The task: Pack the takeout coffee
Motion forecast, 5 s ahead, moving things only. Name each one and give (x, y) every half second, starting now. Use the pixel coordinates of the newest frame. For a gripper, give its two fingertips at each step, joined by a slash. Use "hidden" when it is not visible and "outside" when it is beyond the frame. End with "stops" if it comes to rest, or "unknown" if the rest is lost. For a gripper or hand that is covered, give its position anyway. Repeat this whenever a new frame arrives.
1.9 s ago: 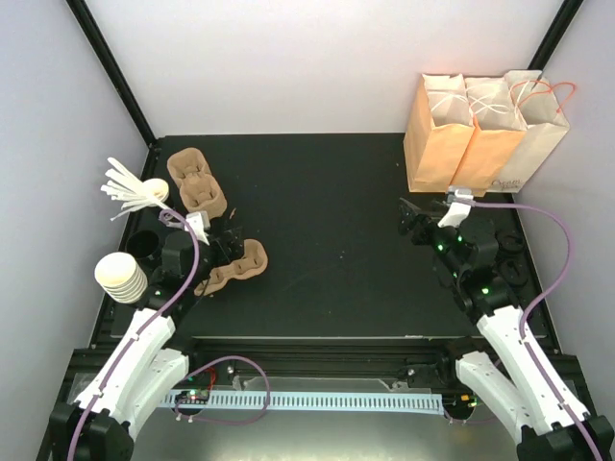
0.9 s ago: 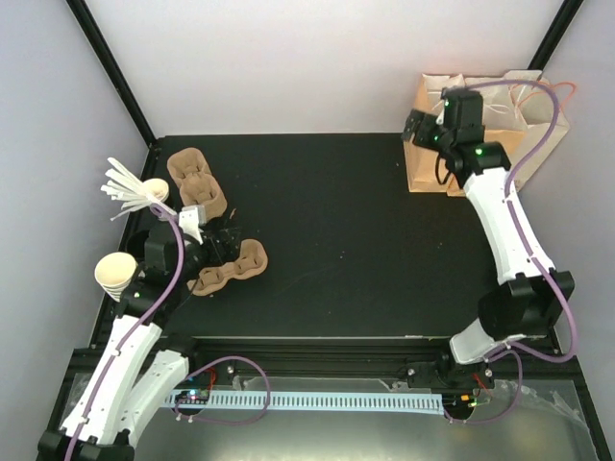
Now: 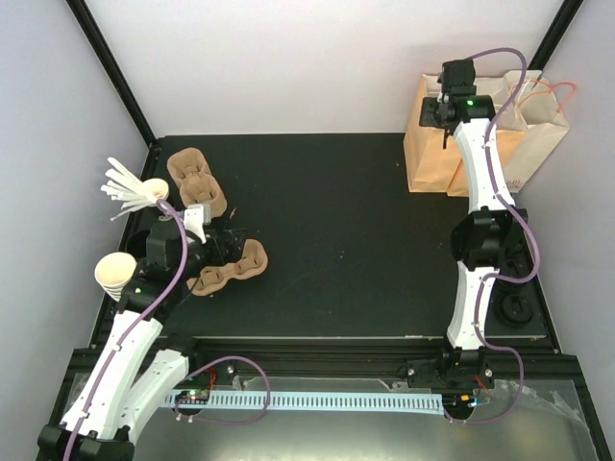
brown paper bag: (437, 134) (437, 134) (413, 134) (362, 201) (341, 223) (335, 227) stops
brown pulp cup carrier: (231, 268) (231, 268) (231, 268) (231, 268) (231, 268) (231, 268) (231, 268) (232, 262) (236, 245) (246, 227) (255, 227)
brown pulp cup carrier: (231, 269) (231, 269) (231, 269) (231, 269) (231, 269) (231, 269) (231, 269) (232, 263) (237, 246) (248, 228) (258, 228)
robot's left gripper: (215, 233)/(246, 231) (216, 229)/(247, 227) (217, 228)/(248, 228) (229, 226)/(257, 225) (237, 229)/(263, 227) (223, 236)/(253, 230) (211, 261)/(242, 247) (214, 271)/(237, 260) (215, 257)/(229, 250) (237, 226)/(247, 222) (250, 222)/(256, 223)
robot's right gripper: (427, 114)/(449, 117) (426, 121)/(428, 121) (425, 118)/(425, 118) (377, 183)/(377, 183) (356, 208)/(383, 197) (354, 207)/(377, 199) (363, 200)/(388, 191) (370, 194)/(396, 185) (357, 201)/(382, 189) (288, 230)/(298, 218) (285, 224)/(292, 219)

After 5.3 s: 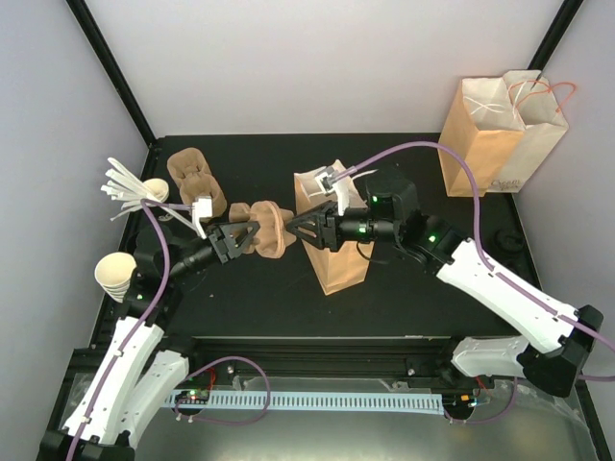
brown pulp cup carrier: (261, 229) (261, 229) (261, 229) (259, 229) (266, 230) (269, 236) (268, 239) (269, 241) (282, 254) (298, 271) (303, 271)
brown pulp cup carrier: (264, 230) (264, 230) (264, 230) (262, 230) (270, 231) (272, 236) (271, 240) (273, 241) (286, 254) (301, 272) (306, 271)
robot's left gripper: (251, 223)/(257, 224) (252, 223)/(258, 224) (253, 224)/(258, 224) (250, 222)/(261, 224) (234, 223)/(254, 223) (255, 229)/(260, 229) (266, 235)/(271, 234) (267, 235)/(268, 235) (256, 234)/(257, 234) (252, 239)/(263, 238) (273, 257)/(284, 255)
robot's right gripper: (287, 227)/(293, 222) (285, 233)/(289, 228) (282, 238)/(284, 235) (281, 236)/(281, 236) (283, 233)/(283, 233) (277, 242)/(277, 242) (273, 245)/(273, 245) (274, 246)/(274, 246) (283, 239)/(283, 239) (287, 237)/(287, 237) (291, 243)/(296, 241)

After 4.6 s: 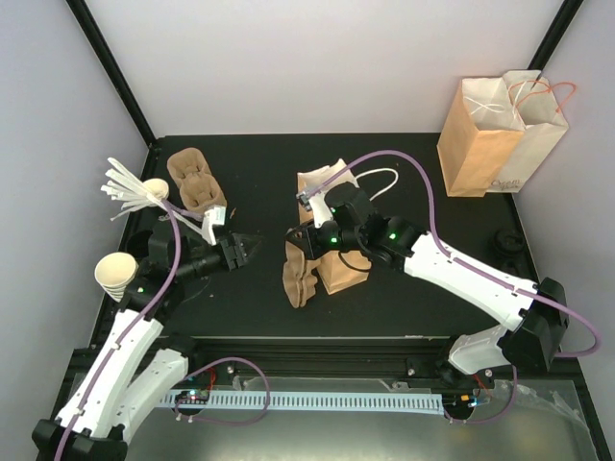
brown paper bag: (337, 226) (341, 225) (345, 223) (347, 223) (347, 223) (349, 222) (358, 221) (365, 219) stops
brown pulp cup carrier: (298, 271) (303, 270) (308, 270) (311, 271) (311, 272) (311, 269) (316, 265) (267, 242) (222, 231) (204, 224) (179, 213)
brown pulp cup carrier: (302, 272) (306, 271) (311, 271) (313, 272) (313, 273) (313, 270) (321, 267) (331, 279) (332, 281) (332, 281) (304, 276)
robot's left gripper: (254, 241)/(264, 239) (275, 258)/(286, 256) (291, 262)/(306, 266) (309, 259)/(328, 271) (321, 254)/(339, 269) (328, 256)/(339, 265) (325, 256)/(327, 258) (283, 238)/(286, 239) (227, 226)/(230, 227) (216, 224)/(219, 224) (202, 218)/(206, 219)
robot's right gripper: (287, 238)/(288, 237) (292, 244)/(297, 241) (303, 237)/(308, 233) (323, 226)/(330, 222) (344, 225)/(351, 221) (349, 223)/(355, 220) (345, 226)/(352, 222) (321, 242)/(329, 237) (314, 279)/(329, 269) (307, 275)/(324, 261) (316, 267)/(318, 264)

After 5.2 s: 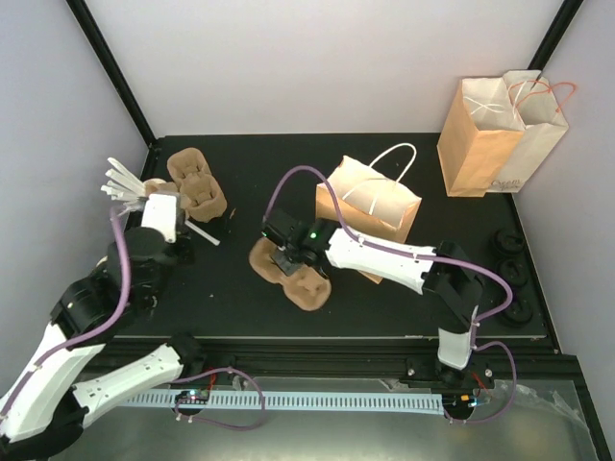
brown pulp cup carrier: (166, 207) (160, 207) (237, 219) (318, 292) (335, 313) (335, 312) (336, 308) (324, 293) (288, 254) (263, 226) (278, 213)
brown pulp cup carrier: (289, 274) (241, 245) stops
robot's left gripper: (179, 210)/(184, 211) (174, 211)/(179, 211) (250, 221)/(253, 222) (324, 269)/(328, 273) (316, 259)/(339, 282) (311, 296)/(346, 309) (317, 310)/(341, 319) (319, 303)/(336, 310) (288, 256)/(307, 261) (251, 225)/(270, 230) (244, 210)/(265, 215)
robot's right gripper: (287, 254)/(289, 253) (248, 214)/(269, 211) (288, 206)/(307, 195) (355, 220)/(381, 213) (371, 224)/(400, 218) (373, 228)/(401, 221) (383, 223)/(412, 217) (381, 223)/(410, 218) (391, 195)/(419, 194) (386, 194)/(391, 194) (365, 194)/(368, 194)

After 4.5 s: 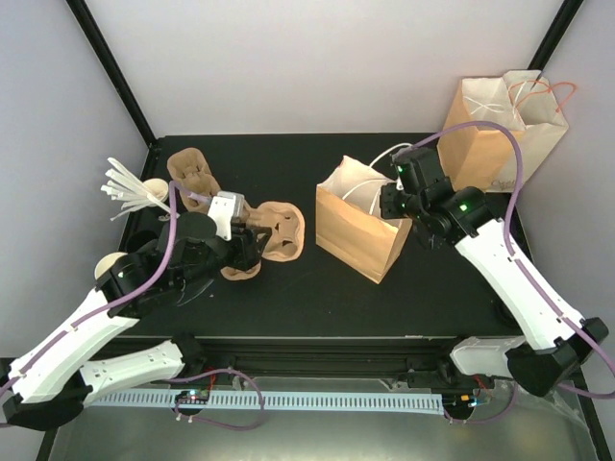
brown paper bag: (366, 218) (362, 223) (358, 227) (351, 232) (346, 236) (348, 234) (349, 233) (350, 232) stops
brown pulp cup carrier: (262, 227) (277, 213) (292, 200) (308, 194) (322, 196) (336, 202) (335, 213) (338, 209) (339, 205) stops
robot's left gripper: (251, 226)/(270, 230) (245, 212)/(265, 217) (261, 200)/(281, 205) (295, 190)/(313, 197) (305, 193)/(322, 200) (326, 203)/(338, 207) (327, 220)/(335, 218) (327, 216)/(337, 214) (330, 212)/(340, 209) (329, 212)/(340, 209) (330, 207)/(342, 204)
robot's right gripper: (387, 195)/(392, 194) (370, 192)/(372, 191) (337, 223)/(341, 220) (333, 241)/(346, 229) (329, 252)/(351, 230) (330, 252)/(352, 230) (333, 250)/(357, 230) (343, 260)/(364, 239) (344, 267)/(358, 243) (344, 236)/(349, 229) (343, 253)/(343, 253)

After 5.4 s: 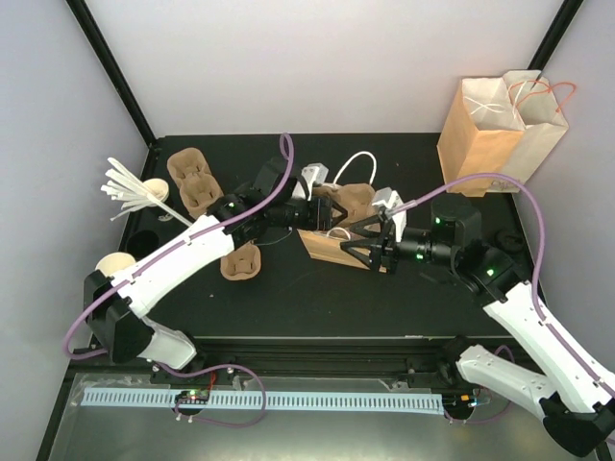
brown paper bag: (345, 228) (341, 228) (337, 229) (334, 230) (335, 230) (337, 230) (336, 230) (334, 230) (332, 228) (330, 225) (325, 223)
brown pulp cup carrier: (341, 206) (340, 210) (339, 214) (338, 218) (339, 216) (343, 216) (342, 219) (337, 224) (337, 226) (334, 228) (330, 230)
robot's left gripper: (330, 213)/(345, 213) (325, 217)/(341, 220) (325, 217)/(342, 222) (323, 216)/(339, 221) (322, 217)/(339, 222) (326, 213)/(343, 218) (323, 214)/(340, 221) (319, 218)/(336, 226) (318, 218)/(334, 227) (315, 220)/(332, 229) (310, 226)/(327, 235)
robot's right gripper: (341, 245)/(349, 229) (388, 203)/(407, 196) (380, 216)/(398, 214) (372, 211)/(391, 212) (373, 216)/(389, 217) (391, 220)/(392, 220) (389, 219)/(390, 219) (376, 215)/(391, 214) (358, 211)/(371, 203) (364, 194)/(364, 194) (358, 193)/(358, 193)

